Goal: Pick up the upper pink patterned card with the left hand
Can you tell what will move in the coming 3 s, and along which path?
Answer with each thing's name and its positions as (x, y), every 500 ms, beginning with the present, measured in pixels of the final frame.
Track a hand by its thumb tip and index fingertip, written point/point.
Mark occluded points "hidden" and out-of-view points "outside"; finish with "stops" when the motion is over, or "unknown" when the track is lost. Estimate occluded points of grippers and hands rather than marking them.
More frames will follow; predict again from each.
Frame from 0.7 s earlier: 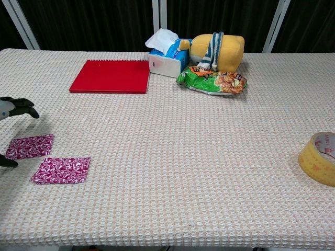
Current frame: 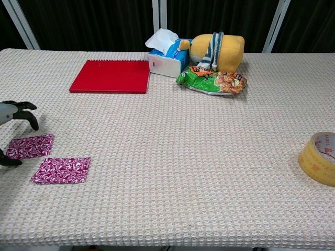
pink patterned card: (30, 147) (27, 146) (31, 145) (46, 160) (57, 168) stops
left robot hand: (21, 163)/(37, 129) (16, 158)/(31, 134) (18, 156)/(36, 132) (32, 172)/(50, 146) (43, 180)/(60, 154) (44, 181)/(63, 150) (38, 151)/(56, 100)

